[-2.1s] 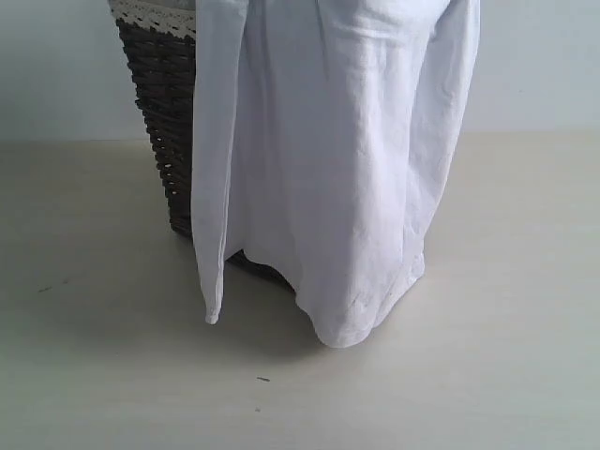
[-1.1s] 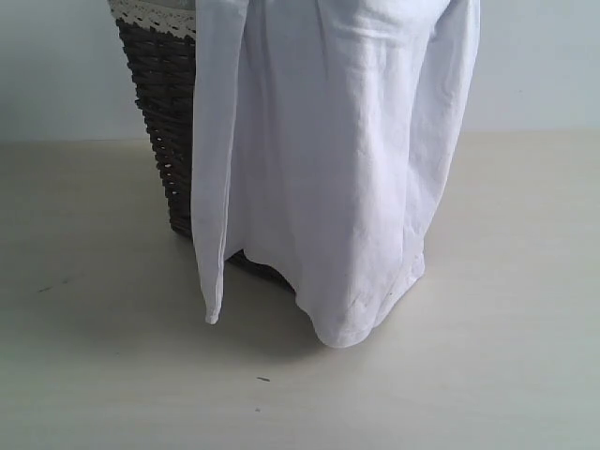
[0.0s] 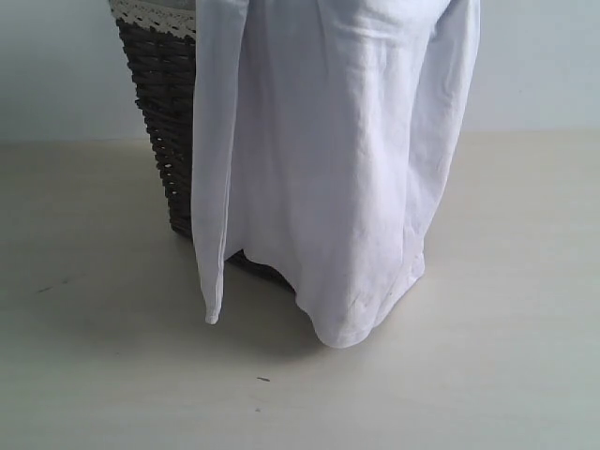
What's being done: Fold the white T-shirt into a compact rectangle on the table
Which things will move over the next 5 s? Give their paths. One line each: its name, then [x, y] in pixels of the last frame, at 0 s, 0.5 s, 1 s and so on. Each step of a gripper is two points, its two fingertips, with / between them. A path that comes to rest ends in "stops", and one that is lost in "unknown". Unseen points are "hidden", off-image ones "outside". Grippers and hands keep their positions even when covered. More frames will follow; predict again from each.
white T-shirt with red lettering: [326, 145] [326, 145] [326, 145] [324, 146] [317, 147] [309, 149] [312, 142] [347, 115] [448, 58] [513, 22] [543, 19]
robot's right gripper: outside outside [445, 27]/[492, 19] [374, 98]/[430, 65] [346, 119]/[406, 97] [324, 114]/[385, 98] [346, 115]/[349, 114] outside outside outside outside

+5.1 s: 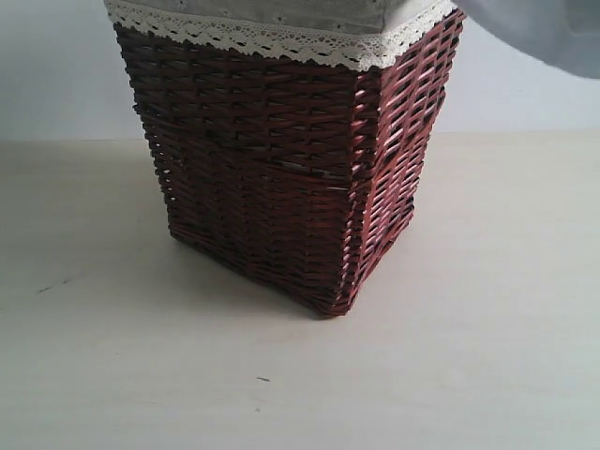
white T-shirt with red lettering: [551, 19] [337, 216] [340, 195] [331, 195] [273, 280] [215, 365] [225, 394] [155, 370] [146, 369] [241, 398] [244, 390]
robot's right gripper: outside outside outside outside outside [198, 225]/[200, 223] [240, 360]/[242, 358] [129, 383]/[132, 381] [92, 210]/[96, 210] [280, 315]/[303, 297] [294, 229]/[302, 222]

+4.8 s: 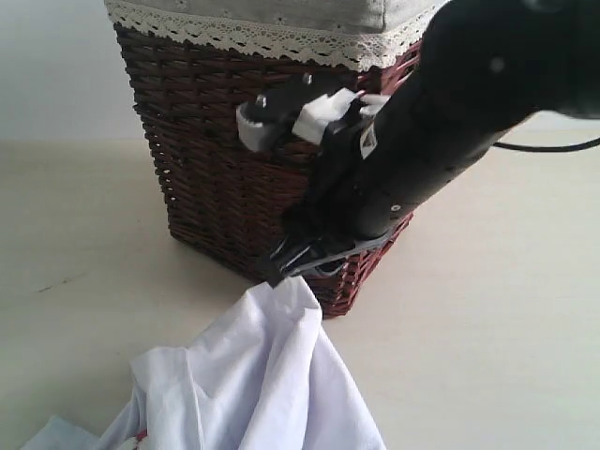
white T-shirt with red lettering: [244, 390] [244, 390] [244, 390] [244, 390] [244, 390] [244, 390] [244, 391] [244, 392] [244, 393] [241, 357] [257, 343]
brown wicker basket: [287, 138] [292, 127] [314, 106] [336, 100] stops
robot's right gripper: [282, 269]/[318, 240] [343, 191]/[343, 191] [384, 110]/[384, 110] [346, 97]/[347, 97] [306, 119]/[306, 119] [275, 118]/[275, 117] [168, 338]/[189, 313] [185, 441]/[219, 387] [228, 371]/[229, 368] [287, 146]/[288, 143] [277, 127]/[279, 79]

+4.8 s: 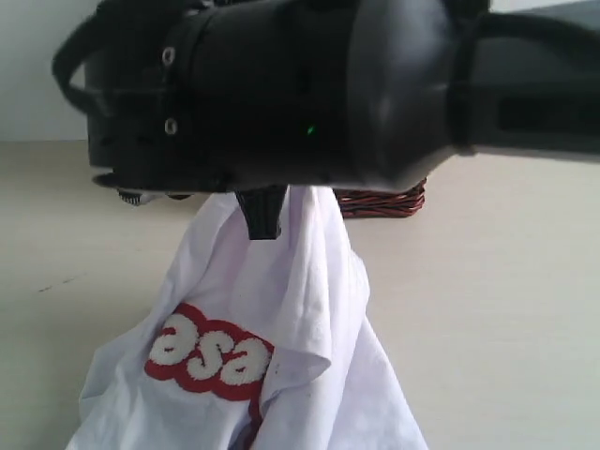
white T-shirt with red lettering: [258, 342] [255, 345] [253, 375] [253, 375] [253, 375] [258, 371] [263, 367] [279, 354] [359, 337] [415, 337] [418, 336]
robot's right gripper: [283, 137]/[282, 118] [266, 166]/[286, 123] [274, 307]/[298, 260] [304, 301]/[332, 253] [278, 330]/[307, 275] [326, 313]/[343, 264] [367, 210]/[367, 209] [409, 156]/[409, 155] [552, 109]/[552, 108] outside outside

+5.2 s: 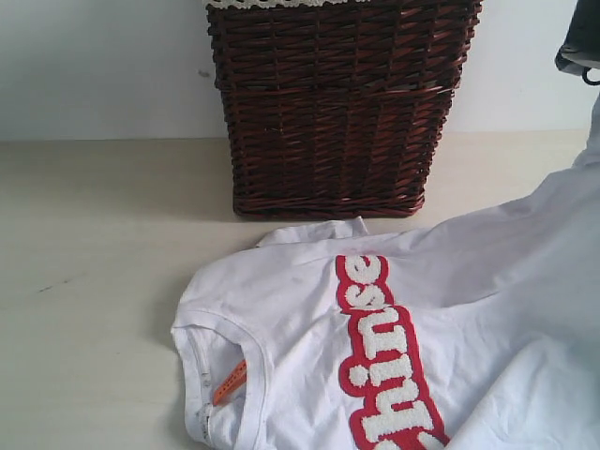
white T-shirt with red lettering: [419, 336] [408, 349] [402, 348] [395, 347] [389, 347] [389, 347] [382, 351] [352, 358] stops
robot's right gripper: outside [543, 198]/[589, 174] [314, 335]/[315, 335] [237, 356]/[237, 356] [175, 356]/[193, 344] [182, 430]/[210, 388] [226, 417]/[231, 409] [126, 415]/[130, 405] [107, 347]/[112, 338] [148, 328]/[178, 291] outside/[147, 428]

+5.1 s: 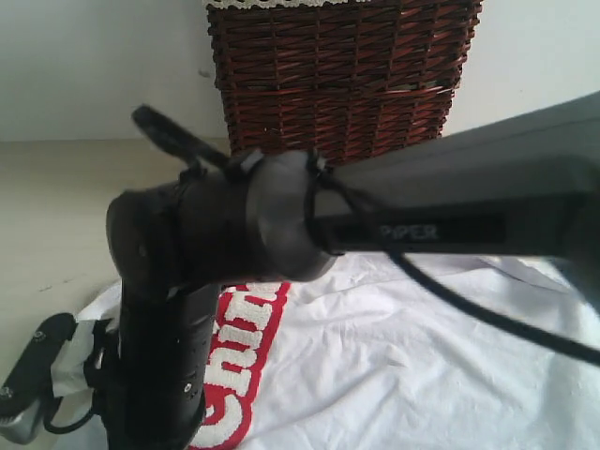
white T-shirt with red lettering: [347, 358] [342, 363] [337, 368] [333, 373] [329, 375] [325, 376] [323, 377] [323, 377] [323, 377] [338, 371] [366, 358]
robot's right gripper: outside/[157, 438] outside outside outside outside outside outside [217, 369]/[217, 368] [293, 334]/[293, 334] [359, 336]/[359, 336] [419, 304]/[419, 304]

